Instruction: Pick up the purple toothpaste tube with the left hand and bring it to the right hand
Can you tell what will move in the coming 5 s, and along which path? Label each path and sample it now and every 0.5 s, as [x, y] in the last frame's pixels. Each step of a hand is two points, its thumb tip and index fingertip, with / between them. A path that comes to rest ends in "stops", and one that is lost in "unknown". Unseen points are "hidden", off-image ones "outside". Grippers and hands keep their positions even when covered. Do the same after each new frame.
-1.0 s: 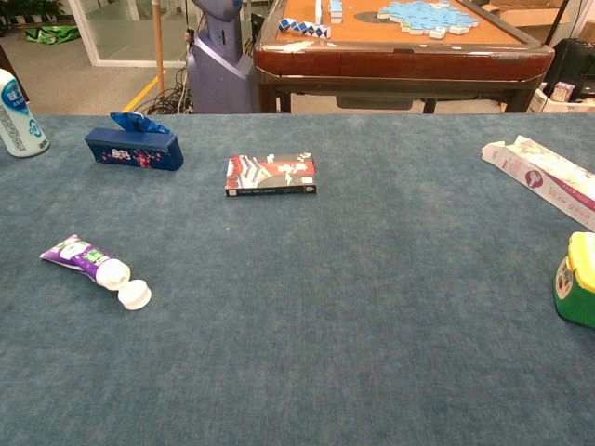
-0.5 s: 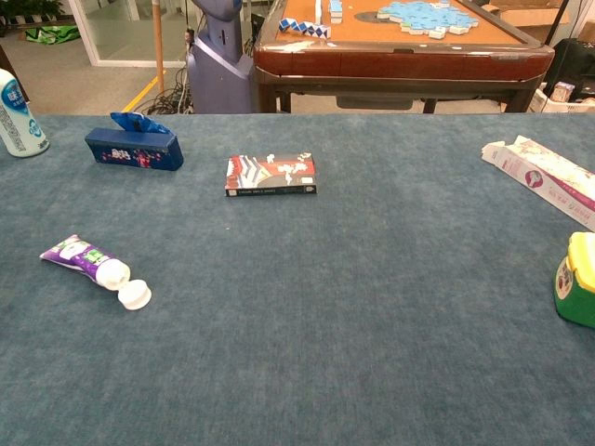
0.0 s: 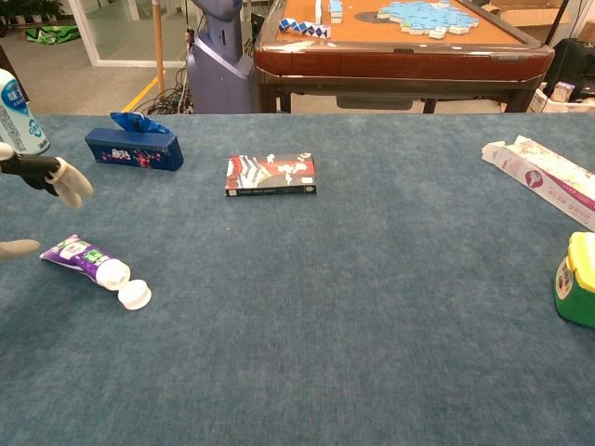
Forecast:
purple toothpaste tube: [92, 266] [92, 266] [90, 263] [90, 263] [89, 262] [79, 256] [82, 226] [126, 192] [198, 164] [237, 141] [270, 145]
left robot hand: [38, 244]/[78, 205] [92, 274]/[133, 238] [86, 274]/[126, 243] [76, 271]/[117, 240] [78, 270]/[105, 249] [80, 265]/[91, 244] [82, 234]/[89, 209] [125, 201]/[129, 168] [191, 176]/[193, 134] [231, 151]/[232, 107] [262, 151]/[262, 105]
right robot hand: outside outside outside outside outside outside outside [540, 158]/[593, 37] [376, 67]/[442, 0] [262, 74]/[311, 0] [194, 75]/[245, 0]

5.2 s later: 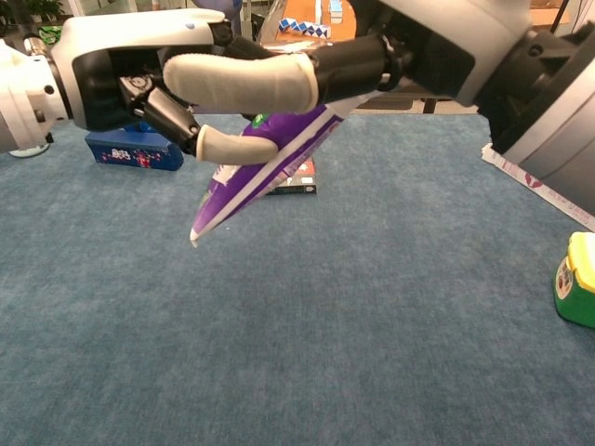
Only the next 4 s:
purple toothpaste tube: [283, 146] [296, 154] [304, 155] [297, 158] [299, 155] [297, 157] [262, 172] [180, 222] [143, 245]
left robot hand: [275, 151]/[273, 104] [290, 158]/[288, 112] [297, 163]/[297, 114] [291, 164]/[296, 117] [295, 160]/[298, 114] [292, 164]/[295, 118] [255, 182]/[262, 142] [178, 229]/[191, 201] [141, 250]/[162, 229]
right robot hand: [167, 75]/[218, 0] [155, 90]/[196, 0] [141, 105]/[177, 0] [158, 129]/[178, 0] [157, 116]/[180, 0] [161, 103]/[193, 0] [232, 46]/[288, 0] [359, 37]/[417, 0] [430, 42]/[488, 0]

